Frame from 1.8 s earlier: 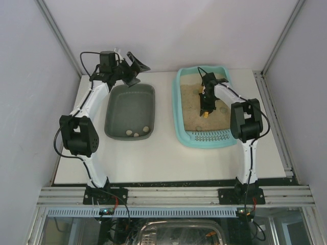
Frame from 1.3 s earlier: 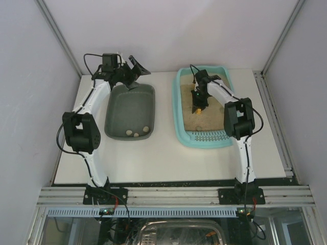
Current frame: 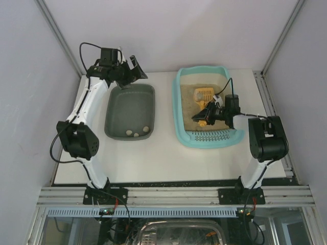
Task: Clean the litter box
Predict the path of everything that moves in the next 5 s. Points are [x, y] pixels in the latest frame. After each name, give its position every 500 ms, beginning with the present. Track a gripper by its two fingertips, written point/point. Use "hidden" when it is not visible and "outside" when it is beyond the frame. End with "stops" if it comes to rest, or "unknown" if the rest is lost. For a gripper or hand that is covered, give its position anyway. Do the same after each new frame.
orange slotted litter scoop: [203, 103] [210, 96] [206, 102] [207, 101] [208, 100] [209, 100] [210, 98] [175, 97] [148, 105] [148, 116] [146, 113]
grey litter clump: [199, 96] [205, 87] [201, 94] [201, 94] [202, 93] [204, 93] [205, 92] [171, 93] hidden hidden hidden
robot's left gripper: [133, 85]/[146, 77] [123, 94]/[139, 87] [119, 92]/[134, 85] [117, 91]/[132, 84] [116, 91]/[131, 83] [104, 93]/[115, 81] [114, 94]/[125, 82] [102, 98]/[112, 83] [103, 82]/[112, 67] [86, 76]/[94, 59] [78, 71]/[85, 54]
robot's right gripper: [193, 117]/[194, 118] [197, 112]/[197, 113] [195, 119]/[196, 120] [195, 119]/[196, 120] [197, 115]/[197, 116] [195, 116]/[196, 117] [198, 113]/[199, 115] [169, 120]/[171, 121] [154, 128]/[156, 128] [157, 137]/[159, 135] [160, 131]/[162, 129]

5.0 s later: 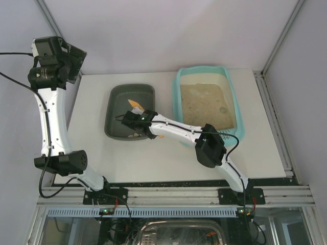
orange slotted litter scoop: [143, 114] [196, 84] [213, 109] [217, 113] [213, 107] [224, 112] [224, 112] [216, 109] [210, 105] [207, 103] [205, 100]
grey litter clump: [223, 110] [223, 110] hidden hidden hidden hidden hidden hidden hidden hidden [199, 94]
robot's left gripper: [78, 72]/[85, 54] [133, 79]/[142, 66] [144, 83]/[154, 72] [144, 115]/[153, 105] [142, 107]/[147, 96] [131, 110]/[132, 96] [129, 109]/[131, 95] [129, 110]/[131, 96] [129, 112]/[131, 98] [128, 115]/[132, 102] [130, 116]/[134, 103]
robot's right gripper: [160, 131]/[162, 129] [194, 111]/[197, 111] [212, 128]/[214, 128] [218, 134]/[220, 134] [218, 125]/[220, 125] [226, 130]/[229, 130] [226, 130]/[228, 130] [212, 126]/[214, 126] [205, 123]/[207, 124] [197, 118]/[199, 119] [196, 121]/[198, 122]

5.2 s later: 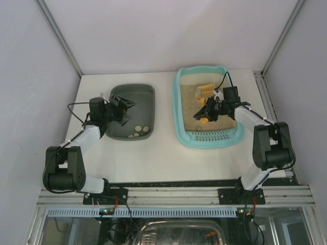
orange slotted litter scoop: [205, 100] [205, 100] [204, 100] [201, 99] [182, 93] [146, 107] [141, 110] [167, 101] [202, 98] [219, 103] [217, 94]
grey litter clump: [138, 128] [138, 128] [138, 128] [138, 128] [138, 128] [138, 128] [142, 132] [144, 133] stops
grey litter clump: [199, 92] [199, 93] [199, 95] [196, 95] [178, 89] hidden hidden hidden [131, 120] stops
robot's left gripper: [131, 116]/[136, 103] [134, 111]/[143, 101] [127, 116]/[140, 108] [118, 118]/[131, 109] [109, 115]/[122, 106] [100, 110]/[111, 98] [94, 108]/[103, 94] [92, 99]/[101, 85] [83, 76]/[91, 63] [115, 72]/[123, 59] [126, 56]/[137, 45]
robot's right gripper: [195, 117]/[196, 118] [196, 119]/[197, 119] [195, 113]/[196, 114] [193, 118]/[193, 119] [181, 117]/[182, 118] [142, 121]/[143, 121] [153, 128]/[155, 127] [162, 124]/[164, 123] [201, 129]/[204, 129] [210, 125]/[212, 125] [207, 107]/[209, 107]

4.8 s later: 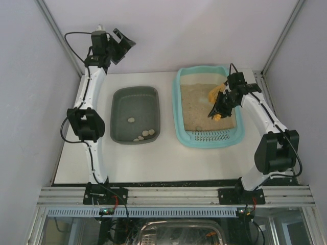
orange slotted litter scoop: [217, 100] [217, 82] [221, 85] [225, 89] [228, 92] [233, 94] [243, 93] [255, 98] [257, 110] [244, 128] [238, 124]
teal litter box with sand: [207, 107] [207, 107] [207, 107] [207, 107] [207, 107] [207, 107] [207, 108] [207, 116] [211, 130] [207, 136] [210, 128]
grey litter clump: [199, 129] [199, 129] [199, 129] [199, 129] [199, 129] [199, 129] [198, 129] [194, 133] [192, 141] [184, 140] [187, 129]
robot's left gripper: [125, 55]/[135, 44] [139, 62]/[152, 53] [145, 96]/[163, 88] [165, 103]/[182, 99] [174, 90]/[191, 90] [175, 94]/[184, 95] [177, 91]/[182, 94] [184, 90]/[188, 95] [204, 98]/[205, 103] [210, 101]/[209, 106] [219, 92]/[220, 95]
robot's right gripper: [209, 117]/[211, 118] [209, 99]/[211, 100] [197, 112]/[199, 113] [213, 114]/[214, 115] [216, 111]/[217, 112] [219, 114]/[220, 115] [226, 111]/[227, 112] [235, 116]/[237, 117] [233, 132]/[235, 133] [225, 148]/[227, 149] [221, 144]/[223, 145]

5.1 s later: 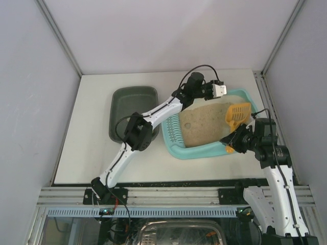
orange slotted litter scoop: [237, 122] [228, 113] [214, 101] [207, 112] [204, 124] [201, 126] [195, 129] [190, 127] [189, 124] [189, 120] [193, 116]
grey litter clump: [188, 126] [188, 126] [188, 126] [188, 126] [188, 126] [188, 126] [188, 126] hidden hidden [185, 113] [188, 109]
robot's left gripper: [220, 86]/[221, 93] [171, 39]/[189, 55] [107, 22]/[115, 9] [128, 73]/[131, 56] [130, 59]/[129, 40] [130, 67]/[131, 50] [129, 70]/[131, 52] [125, 69]/[126, 52] [120, 69]/[120, 52] [115, 71]/[116, 54] [115, 71]/[116, 55]
robot's right gripper: [221, 141]/[223, 142] [216, 129]/[217, 130] [204, 110]/[205, 112] [200, 114]/[201, 116] [199, 129]/[201, 131] [196, 129]/[197, 131] [191, 133]/[192, 134] [184, 130]/[185, 132] [181, 128]/[182, 130] [181, 123]/[181, 125] [184, 127]/[185, 129]

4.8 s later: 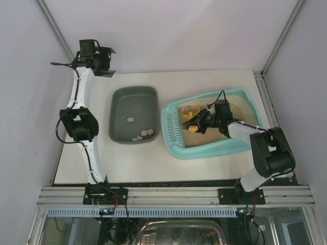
orange slotted litter scoop: [191, 116] [198, 117] [212, 116] [219, 118] [222, 118] [220, 119] [207, 109] [158, 93] [147, 106] [144, 104] [188, 88]
teal litter box with sand: [211, 125] [211, 125] [213, 127] [217, 131] stops
grey litter clump: [186, 109] [193, 109] [208, 108] [213, 113] [215, 113] [215, 114] [203, 104] [154, 90] hidden hidden [146, 127]
robot's left gripper: [114, 71]/[115, 54] [116, 72]/[118, 56] [128, 83]/[134, 69] [127, 100]/[135, 87] [121, 100]/[130, 88] [124, 105]/[135, 94] [120, 100]/[131, 88] [94, 109]/[99, 91] [84, 118]/[89, 100] [81, 119]/[85, 100] [111, 114]/[127, 107]
robot's right gripper: [183, 124]/[184, 126] [190, 129]/[190, 131] [202, 131]/[203, 132] [206, 138]/[207, 139] [208, 137]/[209, 138] [210, 137]/[210, 138] [198, 129]/[198, 130] [156, 117]/[158, 117] [153, 126]/[155, 125] [160, 121]/[161, 120] [187, 106]/[189, 106]

